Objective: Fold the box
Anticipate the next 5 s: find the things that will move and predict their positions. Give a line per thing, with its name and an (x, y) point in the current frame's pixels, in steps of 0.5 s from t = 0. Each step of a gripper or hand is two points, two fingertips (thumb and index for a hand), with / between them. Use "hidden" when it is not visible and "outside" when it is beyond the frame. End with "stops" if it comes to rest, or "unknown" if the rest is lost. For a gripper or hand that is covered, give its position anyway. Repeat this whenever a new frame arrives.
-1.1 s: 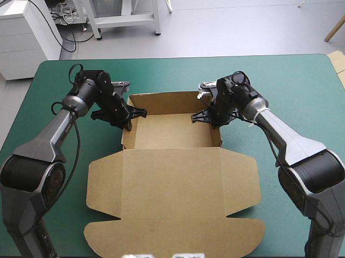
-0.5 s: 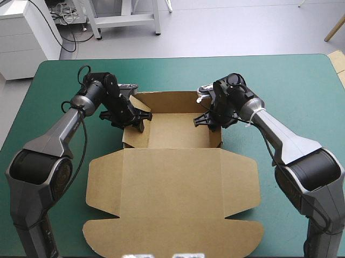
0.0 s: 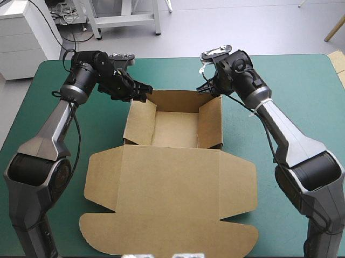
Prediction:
brown cardboard box: (171, 180) (171, 180) (171, 180) (171, 180) (171, 180) (172, 181) (191, 172) (237, 152) (297, 150) (306, 157) (309, 157)
left gripper: (126, 101)/(144, 102) (102, 85)/(117, 87) (67, 105)/(80, 112) (58, 165)/(70, 176) (63, 191)/(75, 204) (71, 203)/(82, 217) (75, 205)/(87, 220) (77, 202)/(89, 220) (78, 201)/(90, 219) stops
right gripper: (213, 96)/(229, 95) (211, 97)/(227, 96) (216, 90)/(233, 89) (216, 107)/(232, 107) (211, 120)/(227, 119) (209, 126)/(221, 125) (233, 118)/(236, 117) (285, 106)/(288, 106) (344, 112)/(344, 113) outside outside
human hand: outside outside outside outside outside outside outside (329, 50)/(322, 55) (338, 54)/(331, 55) (343, 31)/(340, 36) outside

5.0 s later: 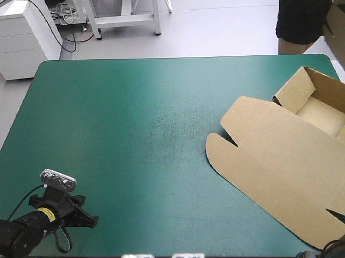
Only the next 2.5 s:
left gripper: (79, 200)/(91, 219) (79, 200)/(91, 219) (81, 200)/(93, 219) (82, 198)/(91, 214) (81, 196)/(87, 205) (79, 194)/(82, 196)
right gripper: outside (321, 132)/(344, 135) (310, 166)/(336, 168) (301, 193)/(323, 194) (298, 200)/(311, 201) (294, 208)/(299, 207)
human hand: outside outside (328, 3)/(327, 9) (331, 6)/(328, 12) (336, 9)/(331, 16) (342, 13)/(334, 20)

